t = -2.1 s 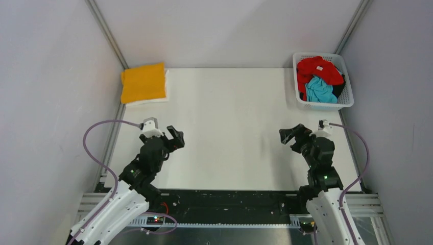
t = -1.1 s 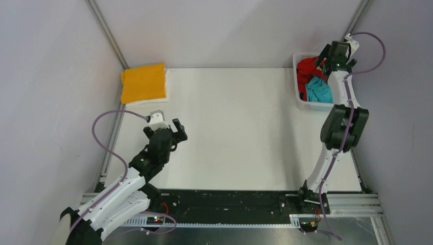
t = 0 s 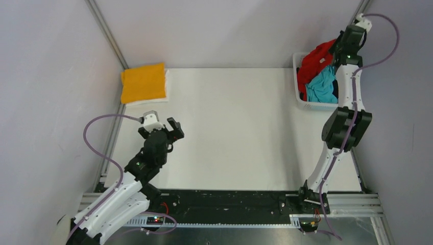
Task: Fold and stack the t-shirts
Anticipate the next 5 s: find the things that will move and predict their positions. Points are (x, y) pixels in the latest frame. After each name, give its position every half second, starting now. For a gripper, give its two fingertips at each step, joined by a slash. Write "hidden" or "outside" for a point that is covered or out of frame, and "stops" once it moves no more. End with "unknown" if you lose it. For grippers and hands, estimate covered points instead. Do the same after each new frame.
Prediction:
red t-shirt: (315, 66) (299, 49) (247, 71) (221, 126) (236, 154) (236, 154) (236, 154) (236, 154) (233, 153) (227, 149) (225, 138)
robot's left gripper: (159, 129)/(177, 122) (157, 130)/(174, 123) (159, 135)/(176, 129) (159, 142)/(176, 134) (166, 150)/(183, 143) (190, 160)/(206, 157) (203, 159)/(206, 159) (206, 152)/(206, 152) (202, 146)/(202, 146) (177, 110)/(177, 110) (105, 105)/(105, 105)
robot's right gripper: (336, 46)/(336, 46) (316, 3)/(316, 3) (261, 10)/(261, 10) (262, 75)/(262, 75) (284, 123)/(301, 132) (261, 116)/(278, 118) (254, 112)/(271, 114) (243, 106)/(259, 104) (253, 109)/(256, 108) (273, 84)/(273, 84) (329, 70)/(329, 70)

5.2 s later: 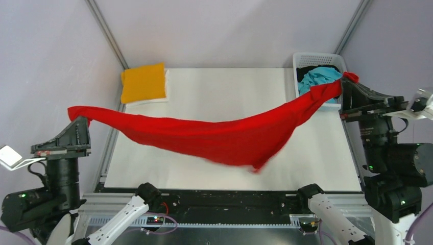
red t-shirt: (223, 133) (219, 144) (225, 124) (226, 117) (225, 116) (230, 116) (239, 118) (246, 122) (242, 120) (241, 120) (232, 118)
robot's left gripper: (83, 111)/(83, 111) (120, 82)/(120, 82) (166, 102)/(177, 98) (167, 101)/(183, 95) (169, 134)/(186, 127) (186, 144)/(203, 139) (254, 163)/(270, 167) (240, 161)/(256, 168) (197, 120)/(214, 117) (189, 125)/(204, 119) (189, 147)/(205, 141)
robot's right gripper: (345, 74)/(345, 74) (322, 61)/(322, 61) (278, 90)/(287, 91) (268, 83)/(286, 85) (248, 123)/(266, 123) (248, 135)/(265, 138) (253, 117)/(268, 122) (269, 106)/(286, 112) (263, 139)/(281, 144) (259, 132)/(276, 137) (250, 108)/(266, 112)

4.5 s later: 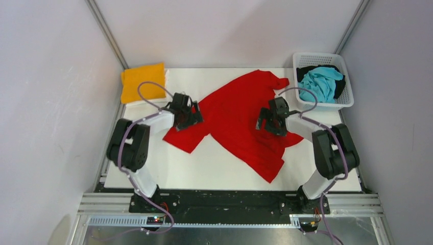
red t-shirt: (241, 120) (231, 118) (231, 118) (231, 118) (232, 118) (232, 117) (233, 117) (233, 117) (232, 116) (230, 112) (225, 102)
robot's left gripper: (187, 128)/(203, 122) (190, 148)/(206, 142) (174, 145)/(191, 138) (166, 173)/(182, 165) (176, 170)/(182, 168) (184, 165)/(184, 165) (189, 159)/(189, 159) (188, 157)/(188, 157) (186, 157)/(186, 157) (177, 126)/(177, 126) (132, 81)/(132, 81)
robot's right gripper: (258, 129)/(275, 134) (252, 107)/(268, 111) (276, 99)/(293, 106) (283, 120)/(299, 129) (284, 122)/(300, 132) (285, 127)/(300, 138) (285, 148)/(299, 156) (285, 148)/(295, 154) (286, 148)/(288, 148) (291, 120)/(291, 120) (319, 84)/(319, 84)

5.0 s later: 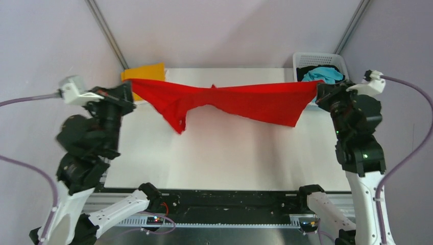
red t-shirt: (225, 101) (223, 124) (220, 139) (229, 138) (232, 132) (230, 126) (231, 126) (231, 127) (231, 127) (231, 133) (232, 142)
robot's left gripper: (129, 79)/(129, 79) (83, 77)/(83, 77) (28, 67)/(28, 67) (139, 52)/(139, 52) (165, 57)/(165, 57) (177, 53)/(177, 53) (180, 47)/(193, 46) (176, 58)/(194, 55) (191, 109)/(207, 105) (184, 136)/(200, 130) (176, 154)/(192, 147)
robot's right gripper: (321, 83)/(321, 83) (355, 87)/(355, 87) (371, 97)/(371, 97) (329, 88)/(329, 88) (307, 92)/(307, 92) (296, 83)/(296, 83) (286, 72)/(291, 74) (275, 74)/(292, 80) (263, 116)/(280, 122) (265, 130)/(280, 139) (265, 147)/(281, 156)

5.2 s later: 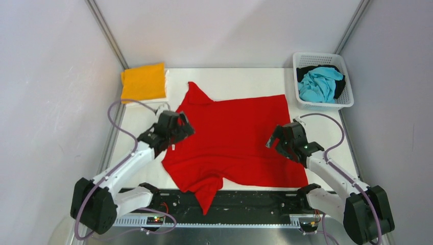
red t-shirt: (232, 145) (232, 145) (232, 145) (232, 145) (232, 145) (233, 141) (233, 141) (233, 141) (232, 135) (229, 124) (229, 120)
robot's left gripper: (176, 138)/(192, 129) (183, 103)/(194, 95) (187, 101)/(193, 97) (191, 101)/(191, 101) (194, 98)/(194, 98) (211, 71)/(211, 71) (211, 80)/(225, 73) (188, 127)/(204, 122) (187, 127)/(203, 121) (188, 106)/(204, 101) (185, 105)/(202, 100)
robot's right gripper: (267, 144)/(283, 153) (265, 145)/(282, 152) (265, 144)/(282, 151) (266, 144)/(283, 151) (266, 144)/(283, 151) (267, 144)/(284, 150) (269, 142)/(286, 149) (269, 133)/(287, 140) (268, 127)/(284, 134) (267, 114)/(282, 121) (250, 109)/(267, 113)

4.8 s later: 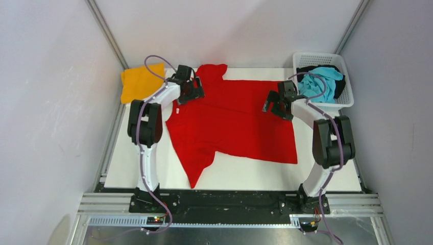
robot's left gripper: (188, 103)/(203, 98) (183, 136)/(199, 130) (190, 144)/(204, 137) (189, 143)/(203, 136) (184, 142)/(199, 136) (188, 140)/(204, 135) (204, 177)/(220, 180) (215, 185)/(215, 185) (212, 153)/(212, 153) (202, 135)/(216, 132) (193, 149)/(211, 147)
robot's right gripper: (265, 111)/(281, 117) (213, 145)/(227, 143) (199, 158)/(212, 155) (196, 158)/(210, 156) (207, 161)/(223, 158) (213, 160)/(229, 157) (255, 149)/(273, 154) (259, 153)/(276, 158) (262, 151)/(279, 156) stops

